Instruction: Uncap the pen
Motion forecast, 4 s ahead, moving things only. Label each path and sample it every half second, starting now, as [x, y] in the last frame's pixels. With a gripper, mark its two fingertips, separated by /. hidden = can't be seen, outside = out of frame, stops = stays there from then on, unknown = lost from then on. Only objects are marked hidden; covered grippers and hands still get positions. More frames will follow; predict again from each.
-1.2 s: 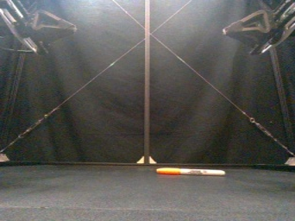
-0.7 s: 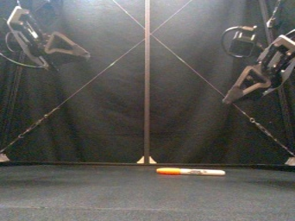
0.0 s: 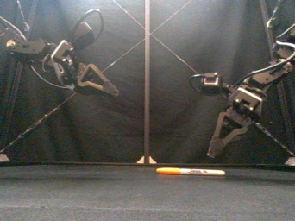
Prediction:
marker pen with orange cap: [190, 172] [190, 172] [185, 162] [175, 143] [164, 123] [153, 102] [150, 98] [149, 95] [148, 92]
robot's left gripper: [106, 88]/[106, 86] [110, 94]/[107, 85] [112, 92]/[111, 82] [114, 93]/[116, 81] [118, 88]/[119, 76] [120, 85]/[121, 72] [121, 89]/[123, 76] stops
robot's right gripper: [208, 137]/[206, 143] [205, 157]/[205, 160] [206, 161]/[206, 162] [183, 117]/[182, 119] [172, 98]/[171, 101] [170, 93]/[169, 96] [170, 91]/[168, 94] [170, 90]/[168, 93] [168, 86]/[167, 89]

